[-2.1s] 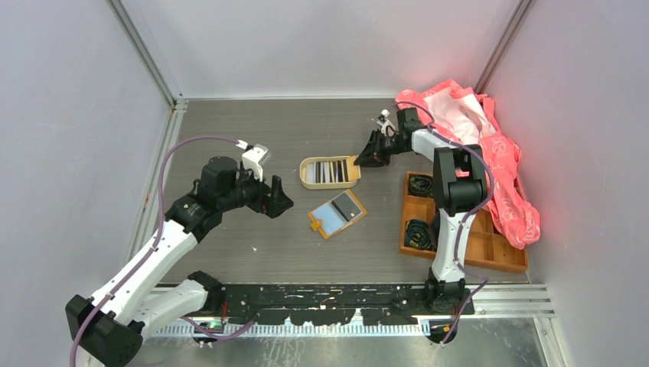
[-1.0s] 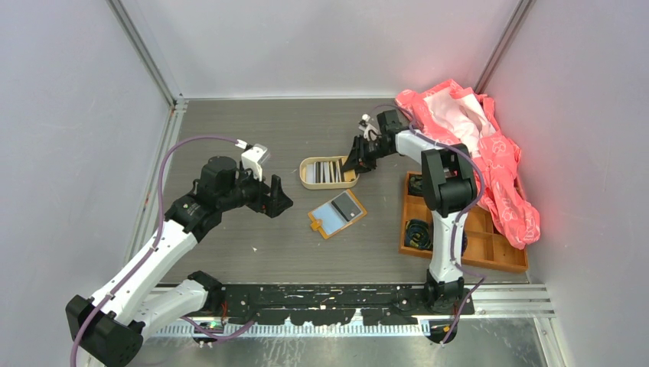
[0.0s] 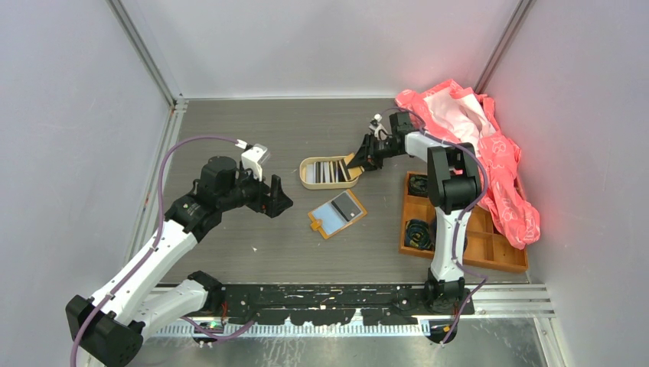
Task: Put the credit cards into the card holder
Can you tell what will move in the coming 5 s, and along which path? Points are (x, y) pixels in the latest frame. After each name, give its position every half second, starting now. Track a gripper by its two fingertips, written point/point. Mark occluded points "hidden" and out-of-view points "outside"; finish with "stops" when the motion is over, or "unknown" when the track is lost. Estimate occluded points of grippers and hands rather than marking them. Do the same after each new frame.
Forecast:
orange card with black stripe: (354, 166) (355, 166) (355, 166) (355, 166) (356, 166) (360, 164) (366, 165) (368, 158) (348, 163) (332, 167) (327, 176)
robot's left gripper: (272, 190)/(292, 201) (272, 190)/(292, 201) (272, 190)/(292, 201) (272, 190)/(292, 201) (272, 190)/(292, 201) (272, 190)/(292, 201) (272, 190)/(292, 201) (280, 192)/(299, 201) (314, 204)/(325, 210) (321, 182)/(329, 186) (325, 175)/(325, 175)
robot's right gripper: (347, 167)/(349, 170) (350, 166)/(353, 169) (354, 166)/(356, 168) (358, 163)/(360, 164) (360, 163)/(361, 164) (364, 162)/(364, 162) (370, 164)/(371, 164) (375, 155)/(375, 155) (353, 162)/(353, 162) (339, 167)/(339, 167) (334, 178)/(335, 177)

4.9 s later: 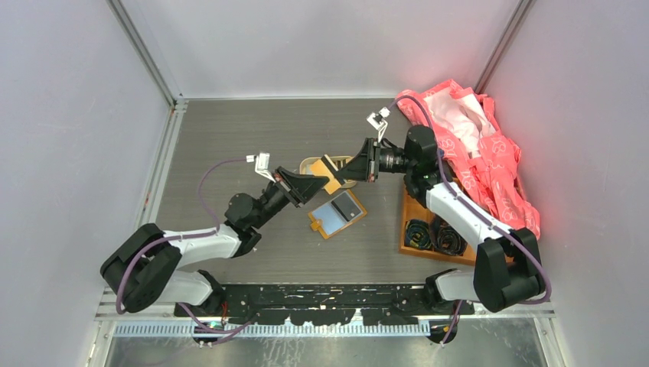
orange card with black stripe: (327, 173) (329, 196) (332, 214) (337, 213) (344, 212) (348, 210) (353, 209) (348, 211) (344, 213) (339, 213) (334, 214)
orange card holder with clear sleeves: (338, 214) (338, 214) (338, 214) (338, 214) (338, 214) (338, 214) (339, 215) (335, 222) (332, 226) stops
robot's left gripper: (326, 175)/(326, 176) (324, 203)/(324, 204) (330, 216)/(330, 217) (328, 216)/(330, 219) (293, 226)/(307, 227) (300, 224)/(320, 221) (307, 221)/(326, 219) (309, 228)/(311, 228) (300, 230)/(302, 231) (289, 221)/(301, 223) (301, 225)/(312, 226)
robot's right gripper: (334, 175)/(335, 175) (340, 198)/(341, 189) (336, 211)/(336, 209) (336, 211)/(336, 211) (346, 206)/(346, 206) (353, 206)/(353, 206) (355, 205)/(355, 205) (353, 206)/(353, 206) (348, 208)/(348, 208) (343, 209)/(343, 209) (339, 210)/(339, 210)

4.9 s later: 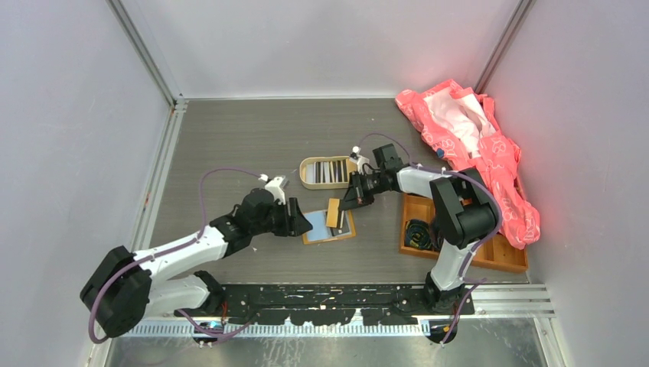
orange card with black stripe: (335, 213) (332, 217) (332, 221) (330, 223) stops
robot's right gripper: (339, 209)/(339, 209) (337, 213)/(337, 213) (337, 216)/(337, 216) (335, 219)/(335, 219) (333, 221)/(333, 221) (334, 222)/(334, 222) (336, 224)/(336, 224) (338, 226)/(338, 226) (335, 226)/(335, 226) (332, 224)/(333, 225) (332, 222)/(334, 223)

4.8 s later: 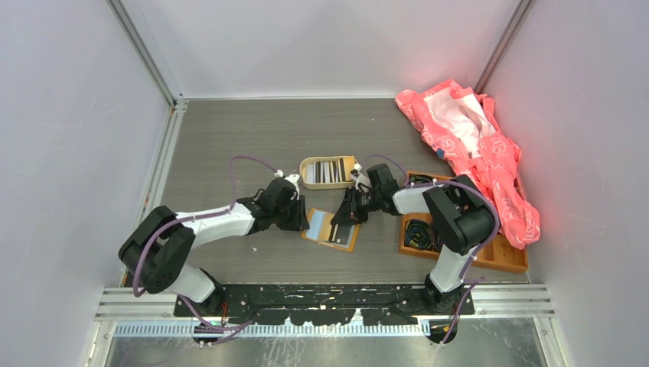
robot's left gripper: (302, 226)/(308, 226) (311, 226)/(316, 226) (348, 233)/(352, 234) (335, 230)/(341, 232) (328, 230)/(335, 232) (311, 227)/(322, 233) (302, 227)/(314, 231) stops

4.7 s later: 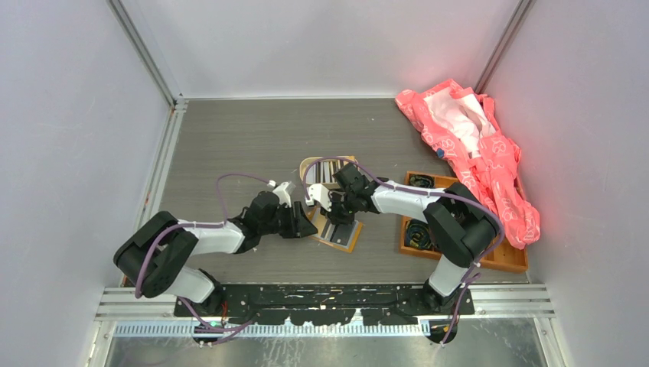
orange card with black stripe: (323, 224) (323, 224) (323, 224) (323, 224) (325, 224) hidden (350, 236) stops
robot's left gripper: (309, 230)/(317, 230) (305, 225)/(313, 225) (309, 230)/(316, 230) (312, 230)/(319, 229) (318, 228)/(324, 228) (338, 234)/(345, 234) (343, 233)/(352, 234) (336, 224)/(342, 226) (301, 187)/(314, 188) (297, 190)/(309, 189) (299, 195)/(310, 193)
robot's right gripper: (332, 223)/(332, 222) (332, 223)/(332, 222) (332, 223)/(332, 222) (332, 223)/(332, 222) (336, 221)/(336, 218) (350, 208)/(351, 205) (350, 204)/(352, 202) (353, 194)/(354, 193) (348, 160)/(360, 154) (347, 166)/(356, 166) (346, 165)/(355, 165)

